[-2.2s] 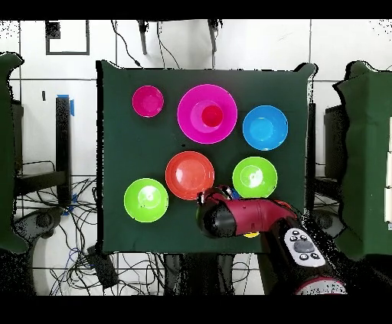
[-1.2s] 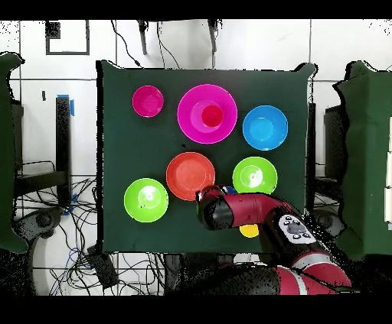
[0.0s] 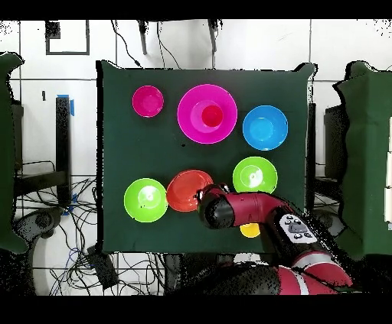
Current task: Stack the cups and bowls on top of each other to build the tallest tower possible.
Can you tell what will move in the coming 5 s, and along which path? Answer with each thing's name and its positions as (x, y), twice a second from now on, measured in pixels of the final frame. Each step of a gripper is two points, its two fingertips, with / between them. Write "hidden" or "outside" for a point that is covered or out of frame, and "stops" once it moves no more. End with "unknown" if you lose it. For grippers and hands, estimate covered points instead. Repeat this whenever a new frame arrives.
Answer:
orange bowl: (190, 191) (194, 188) (187, 183) (178, 177) (168, 178) (156, 180) (148, 177) (146, 166) (146, 153) (149, 142) (157, 134)
gripper: (211, 188)/(212, 187) (213, 185)/(213, 185) (209, 181)/(209, 181) (201, 175)/(201, 175) (190, 174)/(190, 174) (180, 174)/(180, 174) (172, 170)/(172, 170) (171, 156)/(171, 156) (172, 142)/(172, 142) (174, 132)/(174, 132) (184, 121)/(184, 121)

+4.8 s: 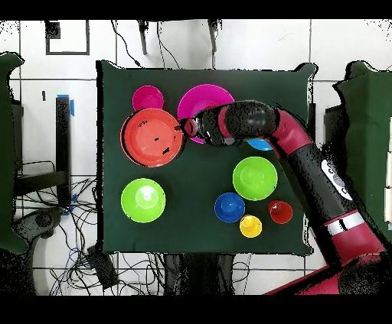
orange bowl: (152, 138) (162, 130) (171, 123) (182, 117) (191, 111) (196, 108) (201, 106) (208, 108) (214, 112) (216, 117) (213, 127)
gripper: (179, 126)/(179, 126) (188, 116)/(188, 116) (195, 108)/(195, 108) (203, 101)/(203, 101) (212, 94)/(212, 94) (215, 90)/(215, 90) (221, 87)/(221, 87) (228, 90)/(228, 90) (233, 94)/(233, 94) (235, 101)/(235, 101) (231, 111)/(231, 111)

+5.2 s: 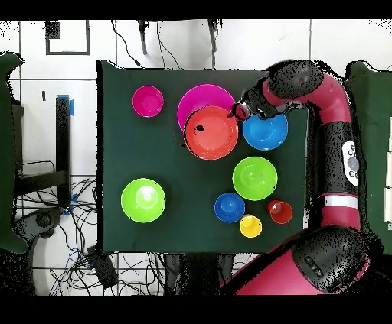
orange bowl: (211, 133) (212, 134) (210, 134) (208, 132) (208, 130) (207, 127) (203, 124) (203, 124) (203, 124) (204, 123) (205, 120)
gripper: (229, 115)/(229, 115) (229, 118)/(229, 118) (228, 115)/(228, 115) (224, 114)/(224, 114) (226, 111)/(226, 111) (224, 108)/(224, 108) (219, 107)/(221, 105) (216, 108)/(224, 102) (219, 105)/(223, 102) (221, 104)/(221, 104) (222, 102)/(222, 102)

